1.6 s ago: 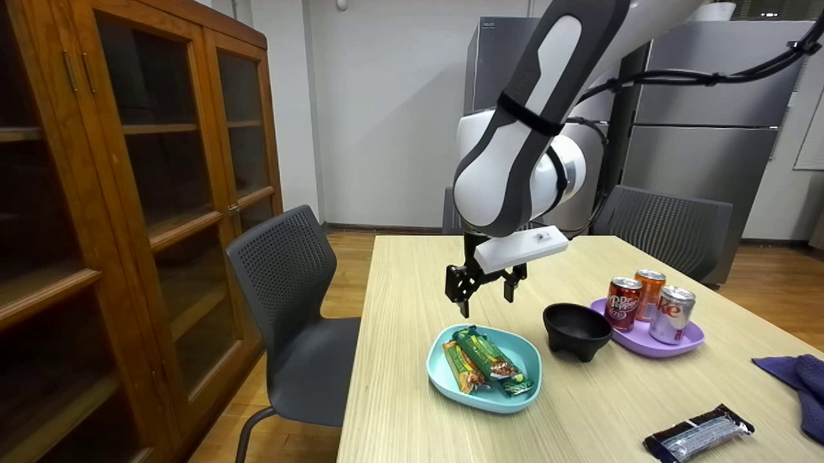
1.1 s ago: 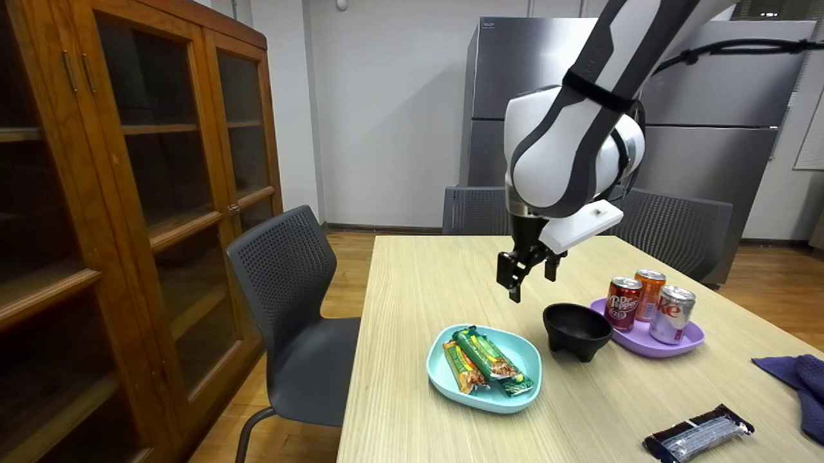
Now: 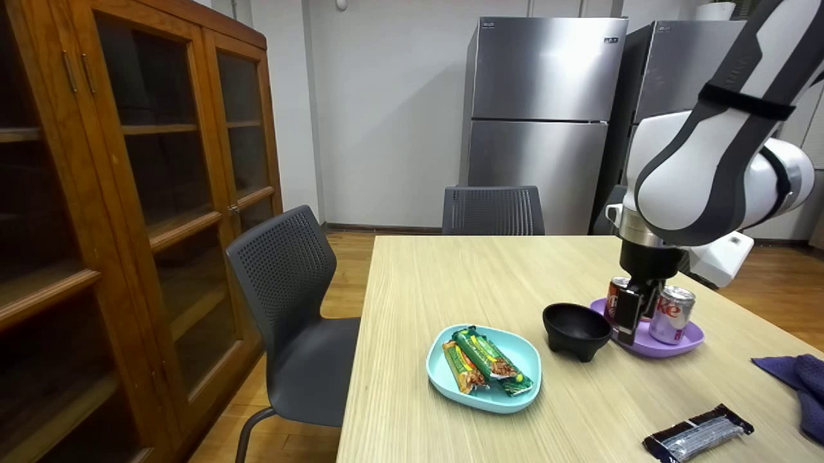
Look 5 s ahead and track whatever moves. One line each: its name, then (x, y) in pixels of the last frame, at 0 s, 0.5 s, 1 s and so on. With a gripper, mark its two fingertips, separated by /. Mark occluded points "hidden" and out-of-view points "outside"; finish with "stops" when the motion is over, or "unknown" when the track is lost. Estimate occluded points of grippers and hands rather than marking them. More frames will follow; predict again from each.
black and silver snack bar: (699, 435) (699, 435) (699, 435) (699, 435) (699, 435) (699, 435) (699, 435) (699, 435) (699, 434) (695, 426) (688, 415)
gripper: (642, 316)/(627, 342) (661, 338)/(655, 368) (674, 353)/(681, 385) (673, 354)/(681, 386) (666, 364)/(683, 400) (671, 379)/(701, 418) (677, 398)/(720, 442) (686, 409)/(738, 457) (679, 413)/(730, 462) (683, 420)/(704, 441) (682, 411)/(694, 424)

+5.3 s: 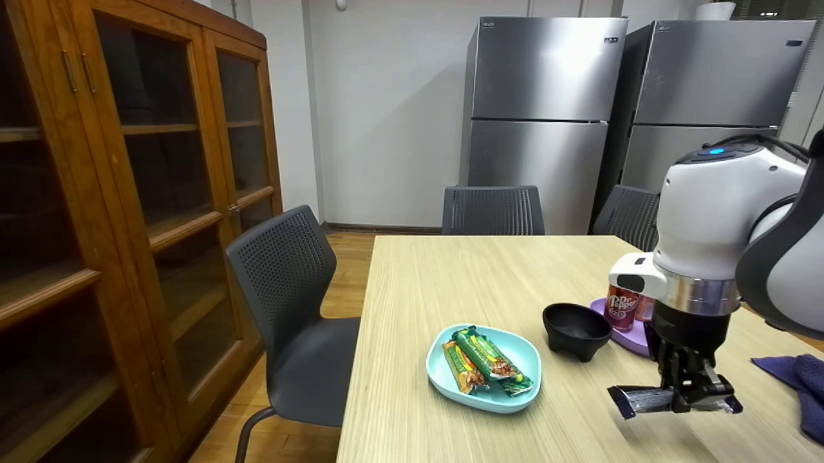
black and silver snack bar: (675, 400) (625, 380) (583, 373) (546, 353) (523, 344) (513, 342) (512, 344) stops
gripper: (668, 397)/(679, 410) (621, 378)/(629, 391) (580, 370)/(582, 383) (544, 351)/(543, 361) (523, 342)/(520, 351) (515, 342)/(510, 350) (512, 343)/(506, 351) (512, 347)/(505, 355) (518, 339)/(497, 361) (519, 329)/(492, 356) (522, 317)/(495, 344)

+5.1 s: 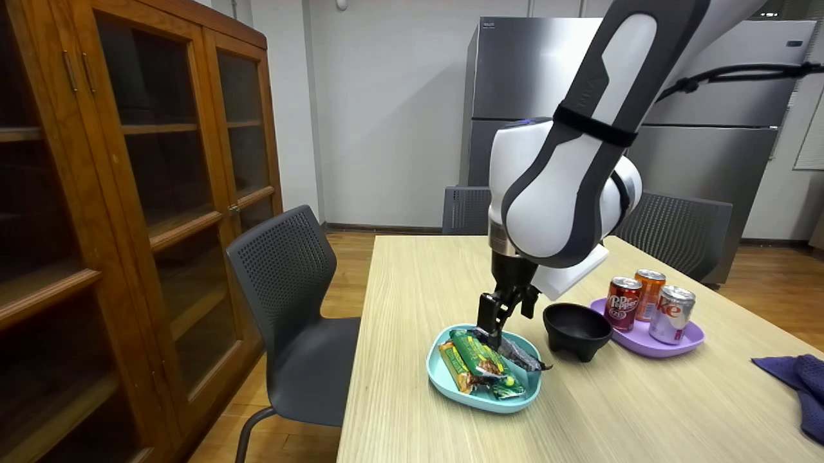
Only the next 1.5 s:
gripper: (523, 316)/(496, 343) (539, 309)/(512, 336) (570, 296)/(541, 322) (577, 297)/(548, 323)

